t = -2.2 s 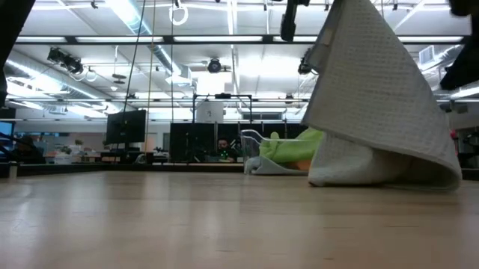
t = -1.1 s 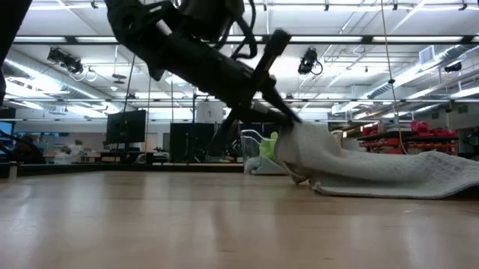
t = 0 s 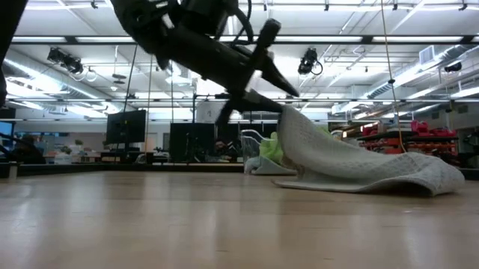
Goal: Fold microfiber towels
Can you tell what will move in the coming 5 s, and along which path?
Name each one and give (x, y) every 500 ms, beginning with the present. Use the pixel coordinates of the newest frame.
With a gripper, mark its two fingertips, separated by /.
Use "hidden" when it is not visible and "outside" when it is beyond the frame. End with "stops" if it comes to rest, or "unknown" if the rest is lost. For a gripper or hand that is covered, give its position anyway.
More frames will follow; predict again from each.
gray waffle-weave towel: (356, 160) (361, 171) stops
robot's left gripper: (290, 110)/(300, 95) (228, 116)/(244, 101) (248, 171)/(268, 154) (271, 188)/(291, 170) (284, 189)/(302, 174) (306, 169)/(307, 167) (304, 168)/(308, 164) (302, 169)/(311, 160) (302, 169)/(311, 160) (305, 163)/(313, 155) (310, 156)/(311, 156)

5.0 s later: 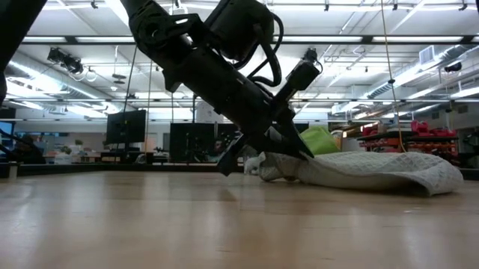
gray waffle-weave towel: (362, 170) (356, 157) (329, 129) (320, 113) (310, 108) (308, 111) (308, 118) (307, 120) (294, 117) (284, 117) (287, 119)
robot's left gripper: (310, 156)/(311, 156) (316, 113)/(316, 112) (299, 22)/(299, 21) outside outside outside outside outside outside outside outside
robot's right gripper: outside outside (444, 49)/(441, 55) (380, 54)/(378, 63) (366, 90)/(361, 102) (375, 96)/(370, 106) (383, 43)/(377, 57) (348, 73)/(346, 79) (305, 127)/(306, 127) (310, 116)/(311, 116) (304, 111)/(304, 111)

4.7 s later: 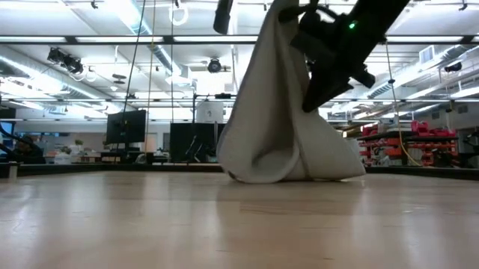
gray waffle-weave towel: (283, 118) (290, 120) (298, 116) (298, 116) (298, 115) (298, 115) (298, 115) (297, 111) (296, 109) (296, 108) (308, 108)
robot's right gripper: (306, 110)/(306, 110) (310, 96)/(311, 96) (341, 47)/(342, 49) (345, 71)/(352, 79) (335, 115)/(345, 118) (330, 106)/(340, 109) (323, 103)/(332, 106) (331, 118)/(343, 122) (329, 135)/(342, 140) (330, 140)/(339, 143) (339, 139)/(339, 139)

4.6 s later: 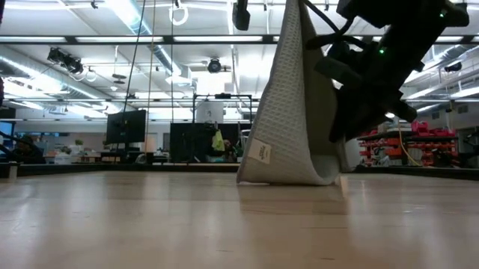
gray waffle-weave towel: (296, 108) (311, 108) (326, 108) (331, 92) (334, 86) (344, 80) (356, 71) (359, 86) (341, 108) (329, 129) (324, 145)
robot's left gripper: outside outside (289, 9)/(289, 8) (248, 6)/(248, 5) outside outside outside outside outside (221, 41)/(221, 41) (224, 72)/(224, 72)
robot's right gripper: (331, 140)/(338, 143) (344, 134)/(345, 134) (399, 71)/(399, 71) (418, 19)/(418, 19) outside outside outside outside outside (405, 49)/(405, 49) (398, 66)/(398, 66)

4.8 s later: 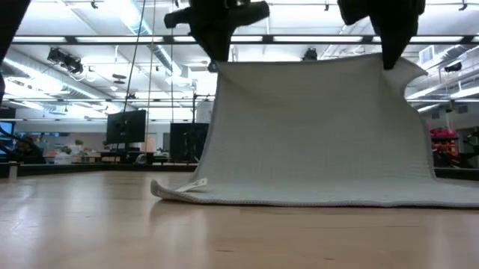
gray waffle-weave towel: (322, 142) (327, 149) (332, 157) (337, 164) (330, 177) (323, 189) stops
robot's left gripper: (223, 66)/(223, 67) (221, 64)/(221, 64) (214, 121)/(214, 121) (207, 131)/(209, 131) (200, 129)/(208, 129) (179, 128)/(200, 128) (164, 109)/(185, 111) (163, 89)/(169, 90) (145, 75)/(149, 75) (142, 119)/(146, 118) (167, 152)/(169, 150)
robot's right gripper: (389, 68)/(389, 68) (454, 61)/(454, 61) outside outside outside outside outside outside outside outside outside

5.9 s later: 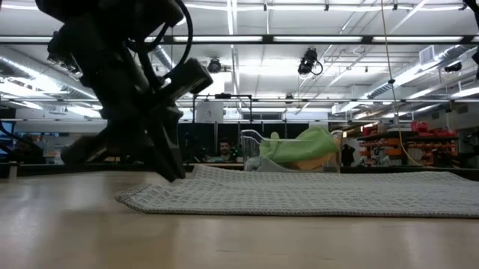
gray waffle-weave towel: (322, 191) (322, 191) (322, 191) (322, 191) (322, 191) (322, 191) (322, 190) (323, 189) (331, 185) (339, 182) (344, 179)
robot's left gripper: (177, 178)/(183, 174) (177, 181)/(186, 175) (174, 181)/(182, 174) (169, 187)/(196, 168) (179, 194)/(215, 171) (183, 202)/(218, 180) (201, 201)/(233, 178) (221, 188)/(230, 182) (251, 161)/(252, 160) (279, 130)/(279, 129) (285, 120)/(286, 119)

